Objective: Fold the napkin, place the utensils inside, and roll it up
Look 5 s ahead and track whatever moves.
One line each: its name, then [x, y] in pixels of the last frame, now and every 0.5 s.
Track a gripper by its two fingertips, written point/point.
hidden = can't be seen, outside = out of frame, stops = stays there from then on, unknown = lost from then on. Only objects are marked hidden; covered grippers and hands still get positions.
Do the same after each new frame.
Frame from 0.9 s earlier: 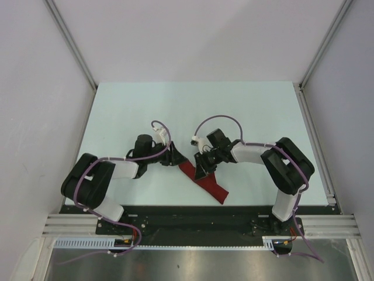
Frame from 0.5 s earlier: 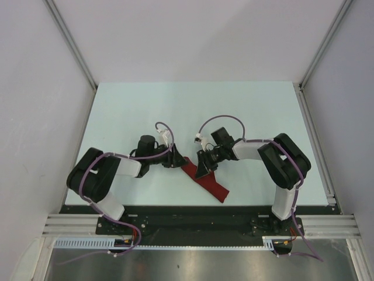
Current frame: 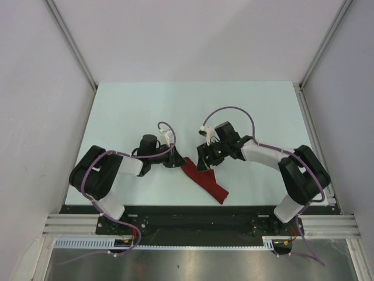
robot's left gripper: [187, 163]/[188, 163] [187, 163]/[188, 163] [187, 163]/[188, 163] [183, 161]/[189, 162] [177, 157]/[185, 158] [179, 157]/[186, 158] [177, 158]/[184, 158] [180, 162]/[182, 162] stops
robot's right gripper: [196, 170]/[205, 165] [189, 181]/[198, 169] [193, 184]/[200, 172] [194, 181]/[202, 170] [195, 176]/[201, 171] [189, 182]/[193, 178] [191, 180]/[194, 177] [191, 177]/[195, 174] [192, 170]/[201, 161] [192, 184]/[200, 171] [195, 184]/[202, 173]

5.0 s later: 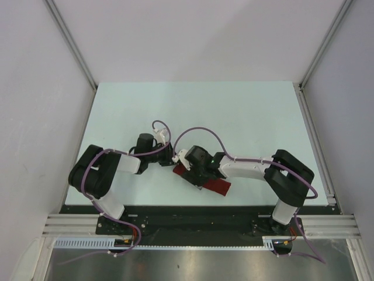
rolled dark red napkin: [202, 179] [203, 175] [202, 176] [202, 177] [202, 177] [202, 177] [203, 174] [205, 165] [207, 156] [211, 143] [214, 134]
robot's left gripper: [181, 161]/[183, 161] [170, 155]/[178, 153] [178, 158]/[185, 158] [184, 160]/[185, 160] [185, 159]/[186, 159] [185, 159]/[186, 158] [184, 159]/[187, 158] [169, 151]/[176, 149] [160, 148]/[168, 147] stops
robot's right gripper: [195, 184]/[202, 173] [197, 177]/[202, 173] [195, 177]/[201, 173] [196, 179]/[205, 171] [191, 178]/[200, 166] [193, 181]/[199, 171] [195, 180]/[201, 170] [198, 173]/[202, 169] [203, 162]/[207, 160] [212, 137]/[217, 136] [207, 132]/[218, 131]

